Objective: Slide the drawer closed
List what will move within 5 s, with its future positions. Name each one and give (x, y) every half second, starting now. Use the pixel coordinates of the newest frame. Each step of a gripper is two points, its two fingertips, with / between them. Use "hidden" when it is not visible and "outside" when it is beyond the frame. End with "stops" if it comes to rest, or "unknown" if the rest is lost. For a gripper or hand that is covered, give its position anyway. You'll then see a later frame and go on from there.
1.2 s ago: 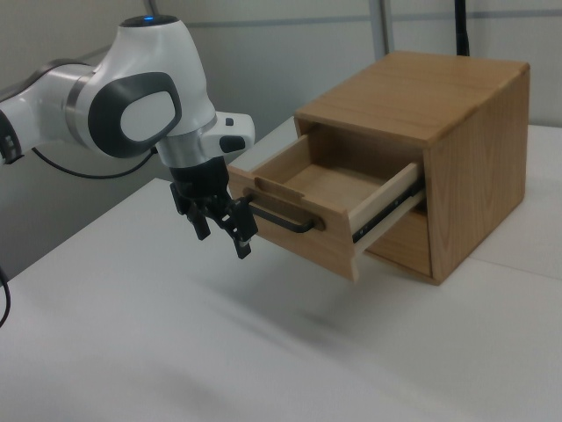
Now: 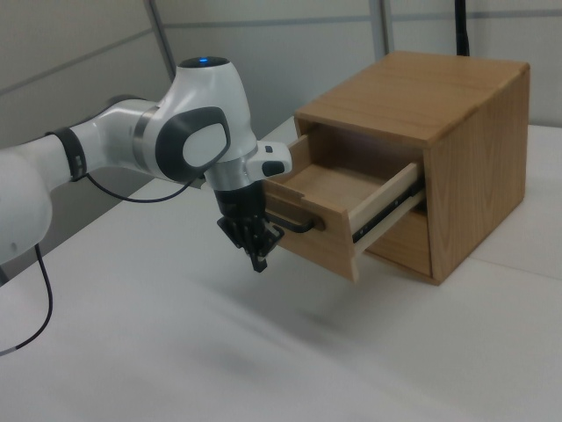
wooden drawer with black handle: (325, 202) (336, 194) (347, 186) (358, 178) (361, 166) (362, 160) stops
gripper: (263, 269)/(263, 269) (284, 260)/(283, 260) (311, 237)/(311, 237) (333, 188)/(333, 188) (353, 167)/(352, 167) (356, 167)/(356, 167) (341, 216)/(341, 216) (272, 227)/(271, 227) (234, 249)/(233, 248) (244, 253)/(222, 244) (253, 253)/(215, 238)

